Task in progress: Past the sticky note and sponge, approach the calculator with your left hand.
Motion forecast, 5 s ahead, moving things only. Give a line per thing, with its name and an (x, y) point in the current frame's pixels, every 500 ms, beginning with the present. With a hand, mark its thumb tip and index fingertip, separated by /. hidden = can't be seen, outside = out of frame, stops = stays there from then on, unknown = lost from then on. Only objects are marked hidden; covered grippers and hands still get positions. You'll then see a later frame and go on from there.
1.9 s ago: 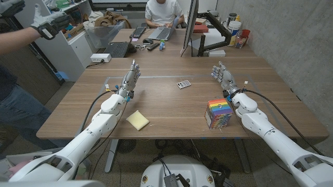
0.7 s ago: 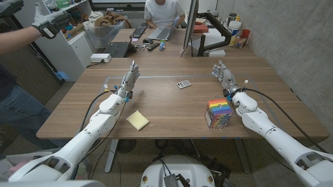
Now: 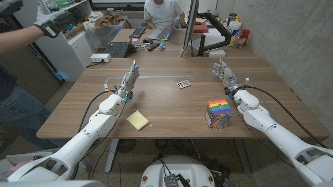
left robot hand: (134, 60)/(137, 65) (136, 60)/(137, 65) (139, 60)/(138, 62) (142, 59)/(139, 60) (145, 58)/(140, 58) (146, 56)/(141, 55) (148, 54)/(143, 53) (152, 53)/(147, 50) (155, 52)/(149, 49) (158, 52)/(152, 49) (160, 53)/(154, 49)
gloved human hand on the left: (5, 1)/(21, 1) (4, 1)/(19, 0) (3, 1)/(18, 0) (2, 1)/(16, 0) (2, 1)/(14, 0) (1, 1)/(12, 0) stops

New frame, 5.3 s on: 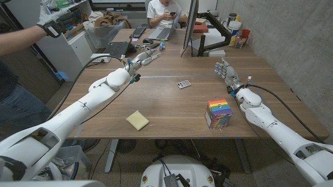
left robot hand: (162, 54)/(156, 49) (165, 54)/(158, 50) (168, 55)/(161, 50) (170, 56)/(164, 51) (173, 58)/(167, 52) (175, 59)/(170, 52) (177, 61)/(171, 53) (177, 62)/(172, 55) (179, 63)/(173, 56) (180, 63)/(174, 56) (181, 65)/(177, 57)
gloved human hand on the right: (43, 1)/(73, 6) (42, 1)/(73, 6) (41, 1)/(73, 6) (40, 1)/(71, 7) (39, 1)/(68, 7) (38, 1)/(66, 8) (37, 1)/(65, 7) (37, 1)/(64, 6) stops
gloved human hand on the left: (1, 1)/(11, 0) (1, 1)/(12, 0) (2, 1)/(14, 0) (3, 1)/(16, 0) (4, 1)/(18, 0) (5, 1)/(19, 0) (6, 1)/(21, 0) (7, 1)/(23, 0) (10, 1)/(25, 0) (16, 3)/(29, 0) (21, 6)/(33, 0)

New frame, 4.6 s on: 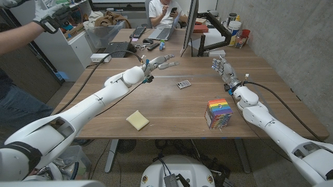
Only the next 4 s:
left robot hand: (180, 63)/(174, 56) (182, 65)/(177, 58) (184, 67)/(180, 59) (186, 69)/(182, 61) (186, 71)/(183, 63) (187, 73)/(184, 65) (188, 75)/(184, 67) (188, 76)/(184, 69) (188, 78)/(185, 71)
gloved human hand on the right: (36, 1)/(63, 5) (37, 1)/(64, 4) (38, 1)/(66, 3) (40, 1)/(68, 3) (40, 1)/(69, 3) (41, 1)/(70, 3) (42, 1)/(71, 4) stops
gloved human hand on the left: (17, 4)/(30, 0) (22, 6)/(34, 0) (23, 8)/(37, 1) (25, 11)/(39, 3) (26, 13)/(39, 5) (27, 15)/(40, 7) (29, 16)/(41, 9) (30, 18)/(42, 10) (32, 19)/(43, 11)

